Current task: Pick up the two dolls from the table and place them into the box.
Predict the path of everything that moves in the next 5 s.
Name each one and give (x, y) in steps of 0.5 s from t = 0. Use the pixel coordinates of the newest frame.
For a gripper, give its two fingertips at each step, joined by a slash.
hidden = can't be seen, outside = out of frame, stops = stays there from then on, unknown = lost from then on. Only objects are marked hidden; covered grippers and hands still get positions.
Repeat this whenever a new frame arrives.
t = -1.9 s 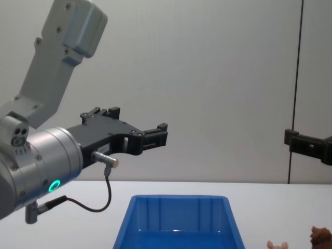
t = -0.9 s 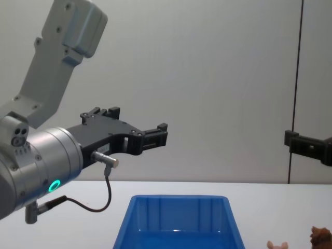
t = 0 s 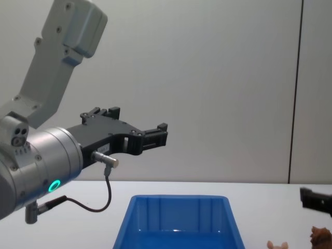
brown toy lion: (323, 241) (323, 241) (323, 241) (323, 241) (317, 225) (311, 209) (286, 193) (231, 177) (209, 196) (187, 215) (164, 234)
right gripper: (304, 195)/(331, 188) outside outside outside outside outside (280, 206)/(295, 201) (229, 191)/(244, 187) (221, 190)/(247, 185) (213, 188)/(250, 182) (204, 187)/(253, 180)

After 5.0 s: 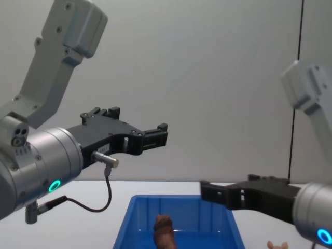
pink toy pig: (278, 247) (278, 247) (278, 247) (278, 247) (278, 247) (279, 245) (284, 238) (271, 216) (255, 197) hidden hidden
right gripper: (204, 187)/(253, 180) (239, 208)/(290, 200) (262, 231)/(315, 223) (264, 248)/(318, 241) outside outside (275, 247)/(292, 242) (260, 227)/(277, 223) (233, 206)/(257, 201) (203, 201)/(244, 196) (214, 189)/(264, 184)

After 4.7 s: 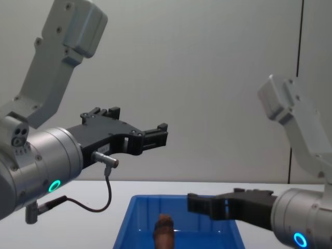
left gripper: (115, 112)/(163, 128) (115, 112)/(163, 128) (115, 112)/(163, 128) (110, 117)/(159, 133) (86, 141)/(136, 155) (59, 172)/(110, 185) (31, 214)/(84, 225) (18, 242)/(71, 248) outside outside outside
right gripper: (191, 199)/(239, 193) (232, 185)/(284, 181) (281, 185)/(331, 182) (302, 186)/(331, 184) (308, 187)/(331, 185) (311, 187)/(331, 185) stops

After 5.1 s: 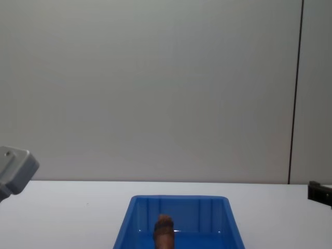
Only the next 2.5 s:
round blue toy: hidden (71, 232) (99, 196) (126, 161) hidden hidden
left gripper: outside (62, 219)/(74, 223) (90, 183)/(101, 188) (125, 144)/(138, 150) (155, 127)/(183, 139) (168, 118)/(207, 137)

